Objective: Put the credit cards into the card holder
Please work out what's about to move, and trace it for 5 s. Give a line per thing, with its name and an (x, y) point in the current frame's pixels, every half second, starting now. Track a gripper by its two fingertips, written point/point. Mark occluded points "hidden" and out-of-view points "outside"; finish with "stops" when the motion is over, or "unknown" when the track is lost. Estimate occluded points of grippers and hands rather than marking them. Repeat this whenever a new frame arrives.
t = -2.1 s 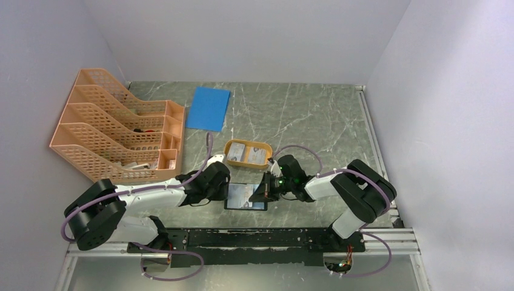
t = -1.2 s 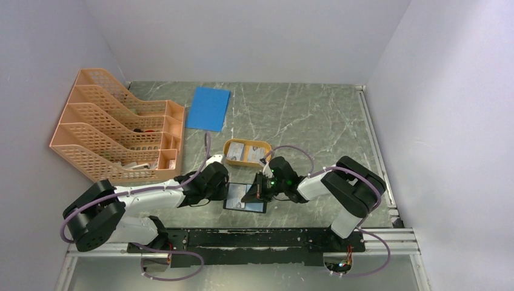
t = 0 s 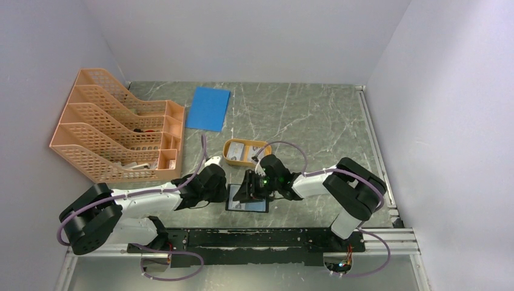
silver credit card: (238, 197) (238, 197) (239, 197) (239, 197) (239, 197) (239, 197) (239, 197) (242, 197) (249, 199) (251, 200) hidden
robot's left gripper: (227, 195)/(228, 195) (221, 193)/(223, 193) (221, 195)/(222, 195) (225, 195)/(227, 195) (224, 194)/(226, 194) (212, 190)/(225, 189) (216, 192)/(226, 192) (224, 194)/(232, 195) (230, 189)/(238, 190) (225, 192)/(232, 192) (217, 190)/(226, 190)
robot's right gripper: (233, 199)/(239, 201) (240, 196)/(245, 196) (247, 196)/(248, 196) (242, 195)/(246, 196) (243, 192)/(248, 193) (268, 188)/(281, 189) (272, 193)/(279, 194) (280, 190)/(281, 190) (274, 183)/(274, 183) (255, 183)/(255, 183) (236, 200)/(239, 199)

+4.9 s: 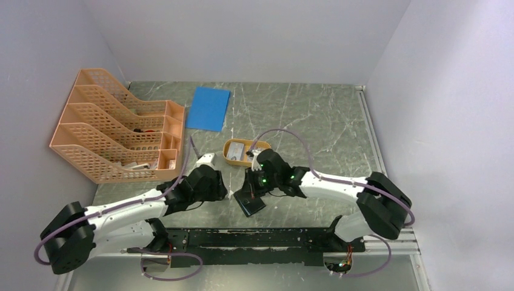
robot's left gripper: (218, 190)/(227, 191) (213, 190)/(226, 189) (229, 203)/(243, 206) (235, 206)/(242, 208) (238, 208)/(238, 208) (240, 206)/(240, 206) (242, 206)/(242, 206) (238, 206)/(238, 206) stops
robot's right gripper: (239, 197)/(239, 197) (237, 197)/(249, 190) (259, 203)/(270, 201) (258, 198)/(269, 197) (256, 199)/(268, 199) (250, 202)/(260, 204) (250, 205)/(256, 207) (250, 204)/(258, 207) (248, 203)/(256, 206) (246, 202)/(253, 205) (246, 202)/(251, 204)

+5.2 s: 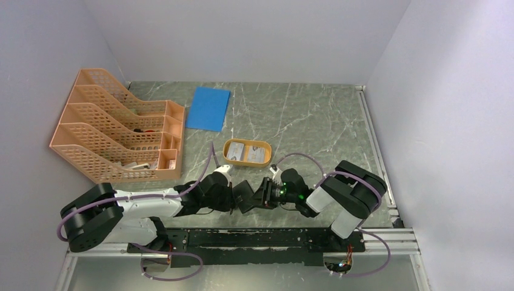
black card holder: (244, 196) (242, 187) (246, 155) (254, 108) (258, 110) (259, 109) (261, 109) (232, 105) (223, 126) (245, 155) (244, 157)
robot's left gripper: (236, 206)/(236, 206) (233, 204)/(234, 204) (201, 138)/(222, 138) (224, 108)/(246, 108) (236, 106)/(258, 104) (250, 113)/(261, 111) (259, 113)/(261, 113) (229, 98)/(231, 98) (221, 137)/(222, 140) (242, 159)/(242, 163) (242, 161)/(241, 164)
robot's right gripper: (246, 203)/(250, 204) (247, 204)/(248, 205) (251, 145)/(253, 144) (265, 115)/(267, 113) (266, 116)/(268, 115) (269, 116)/(270, 115) (270, 116)/(272, 116) (247, 133)/(264, 115) (254, 159)/(260, 131) (260, 173)/(251, 150) (254, 165)/(249, 156)

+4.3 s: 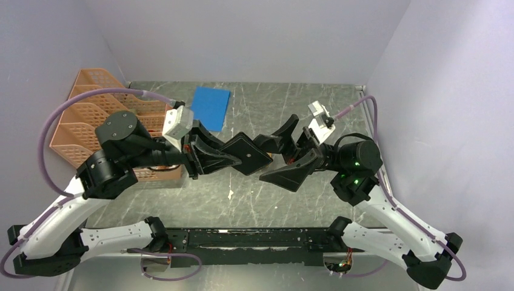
black card holder: (246, 154) (245, 156) (243, 158) (246, 144) (247, 135) (247, 135) (245, 134) (240, 138) (238, 141) stops
robot's left gripper: (241, 156)/(241, 159) (241, 161)/(241, 164) (242, 159)/(241, 164) (245, 139)/(248, 165) (251, 131)/(251, 140) (250, 133)/(251, 139) (247, 134)/(247, 135) (240, 138)/(241, 139) stops
robot's right gripper: (260, 174)/(252, 146) (255, 168)/(248, 153) (252, 161)/(251, 160) (260, 148)/(259, 146) (257, 139)/(257, 137) (257, 139)/(257, 137) (259, 143)/(260, 132) (271, 131)/(279, 122) (270, 128)/(273, 124) stops

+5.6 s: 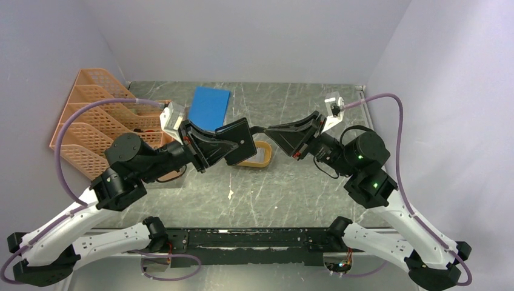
black card holder: (236, 141) (235, 141) (243, 138) (250, 134) (251, 133) (251, 133) stops
robot's left gripper: (236, 141)/(237, 142) (235, 141)/(236, 142) (240, 136)/(241, 137) (252, 133)/(253, 133) stops
robot's right gripper: (266, 129)/(268, 127) (267, 128)/(267, 128) (266, 129)/(267, 129) (262, 131)/(262, 131) (263, 131)/(263, 131) (260, 130)/(260, 130) (259, 130)/(259, 129) stops

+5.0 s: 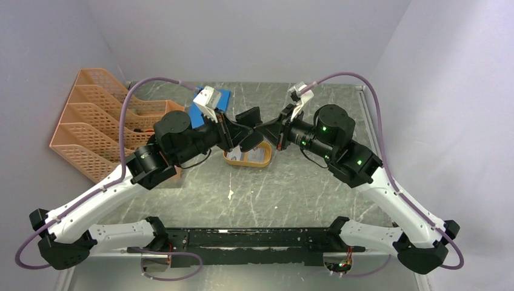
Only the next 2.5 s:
black card holder: (250, 129) (251, 128) (250, 139) (248, 164) (252, 194) (246, 197)
robot's left gripper: (252, 130)/(253, 130) (254, 129)/(255, 130) (251, 129)/(252, 129) (247, 161)/(248, 162) (254, 197)/(255, 198) (233, 192)/(247, 196)
robot's right gripper: (255, 128)/(256, 128) (254, 128)/(255, 128) (250, 133)/(255, 129) (271, 152)/(289, 137) (263, 154)/(282, 145) (270, 145)/(293, 146)

